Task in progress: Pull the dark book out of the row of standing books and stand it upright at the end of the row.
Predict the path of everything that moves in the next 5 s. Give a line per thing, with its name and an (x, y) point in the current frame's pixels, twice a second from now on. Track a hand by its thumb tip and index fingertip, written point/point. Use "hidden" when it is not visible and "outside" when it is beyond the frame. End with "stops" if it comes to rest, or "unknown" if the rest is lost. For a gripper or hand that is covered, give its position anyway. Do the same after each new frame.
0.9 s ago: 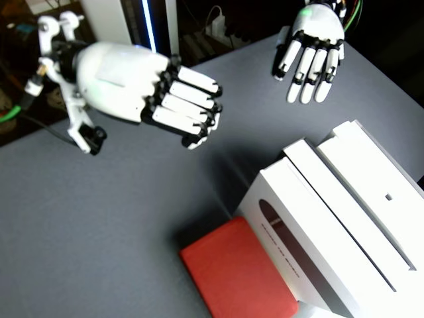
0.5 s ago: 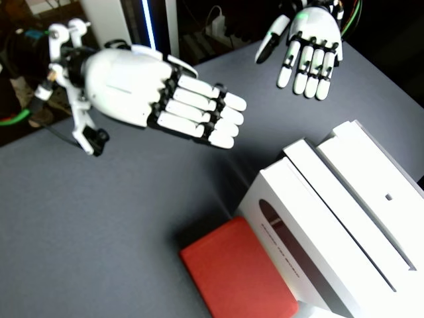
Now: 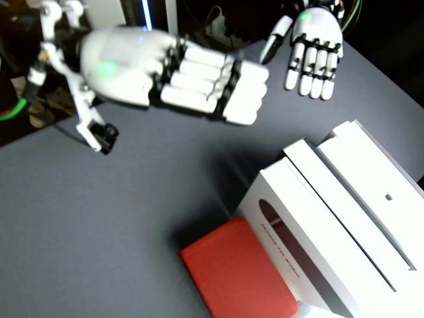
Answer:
dark hardcover book: (329, 228) (329, 228) (329, 228) (325, 221) (320, 210) (314, 200) (298, 188) (278, 176) (261, 163) (252, 162) (252, 162)
left robot hand: (209, 57)/(267, 74) (250, 63)/(328, 83) (266, 73)/(350, 104) (266, 75)/(346, 111) (265, 70)/(342, 102) (264, 65)/(338, 93) (248, 67)/(310, 90) (227, 71)/(277, 90) (219, 69)/(256, 74) (220, 64)/(245, 32) (199, 28)/(268, 9)
right robot hand: (262, 63)/(289, 89) (269, 60)/(296, 86) (271, 61)/(298, 87) (270, 62)/(297, 88) (270, 61)/(298, 88) (270, 60)/(299, 88) (272, 60)/(302, 86) (273, 60)/(305, 85) (275, 60)/(308, 84) (276, 58)/(311, 81) (282, 54)/(323, 73)

